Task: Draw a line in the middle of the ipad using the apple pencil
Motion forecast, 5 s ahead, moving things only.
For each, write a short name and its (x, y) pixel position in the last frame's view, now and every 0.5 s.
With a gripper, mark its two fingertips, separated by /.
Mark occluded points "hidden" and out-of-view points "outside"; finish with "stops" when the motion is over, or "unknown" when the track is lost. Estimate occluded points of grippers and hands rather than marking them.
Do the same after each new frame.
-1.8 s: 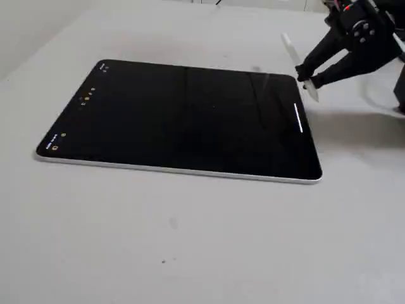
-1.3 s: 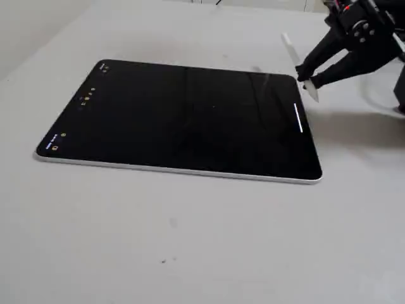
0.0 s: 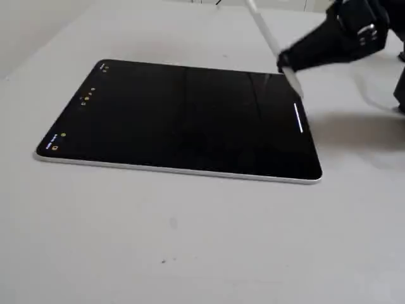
white Apple Pencil: (273, 44) (234, 43) (185, 52) (153, 48) (143, 46) (141, 49) (140, 53) (156, 76) (179, 97) (200, 98) (202, 98)
black robot gripper: (280, 61)/(282, 68) (238, 57)/(238, 63) (193, 71)/(191, 77) (159, 68)/(157, 74) (146, 66)/(145, 72) (145, 68)/(143, 74) (156, 74)/(155, 81) (184, 84)/(182, 92) (216, 92)/(213, 100) (240, 92)/(239, 98) (230, 71)/(232, 78)

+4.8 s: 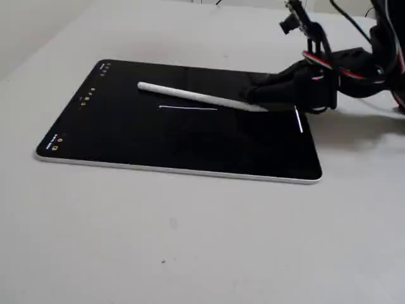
black robot gripper: (244, 91)/(246, 97) (211, 41)/(211, 49) (246, 39)/(249, 49) (287, 23)/(290, 35) (309, 55)/(312, 65) (312, 81)/(317, 92) (312, 84)/(318, 94) stops

